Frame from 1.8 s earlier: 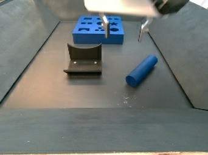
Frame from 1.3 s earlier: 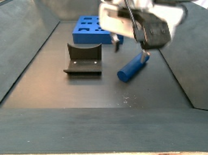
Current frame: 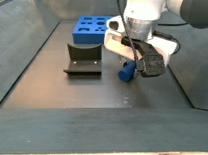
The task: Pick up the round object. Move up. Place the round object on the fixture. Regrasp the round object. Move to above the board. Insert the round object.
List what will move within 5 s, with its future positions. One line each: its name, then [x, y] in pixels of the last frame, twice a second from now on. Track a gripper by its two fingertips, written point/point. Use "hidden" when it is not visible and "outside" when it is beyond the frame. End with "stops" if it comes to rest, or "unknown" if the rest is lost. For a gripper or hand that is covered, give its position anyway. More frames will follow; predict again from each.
blue cylinder: [133, 66] [132, 67] [132, 65] [132, 57] [133, 46] [135, 31] [130, 19] [124, 9] [113, 8] [103, 7] [93, 8]
gripper: [124, 71]/[133, 75] [123, 71]/[133, 76] [123, 71]/[132, 75] [123, 64]/[133, 68] [125, 51]/[135, 56] [127, 36]/[138, 41] [127, 21]/[139, 25] [113, 16]/[124, 18] [105, 12]/[115, 13] [95, 11]/[106, 13] [84, 14]/[97, 15]

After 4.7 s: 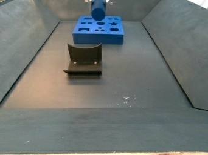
blue cylinder: [99, 6] [88, 9] [83, 10] [84, 30] [83, 36] [82, 42] [82, 48] stops
gripper: [91, 12]/[103, 13] [81, 14]/[93, 15] [77, 16]/[90, 16] [79, 38]/[90, 38] [74, 54]/[93, 54] [70, 43]/[94, 44] [66, 26]/[93, 26] [65, 0]/outside outside stops

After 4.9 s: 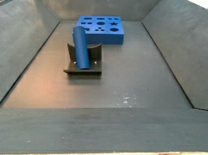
blue cylinder: [82, 48] [82, 48] [82, 48] [82, 48] [82, 48] [82, 48] [84, 46] [84, 36] [83, 24] [83, 11] [83, 1]
gripper: outside outside outside outside [69, 10]/[95, 9] [71, 30]/[95, 29] [79, 40]/[89, 40] [79, 26]/[90, 25] [78, 6]/[90, 5] outside outside

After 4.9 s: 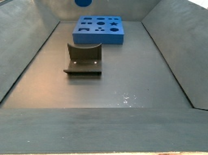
blue cylinder: [83, 1] hidden hidden hidden hidden hidden [102, 3] [102, 6] [101, 9] [101, 11] [102, 12]
gripper: outside outside outside outside outside outside outside outside outside outside [100, 6]/[108, 7]

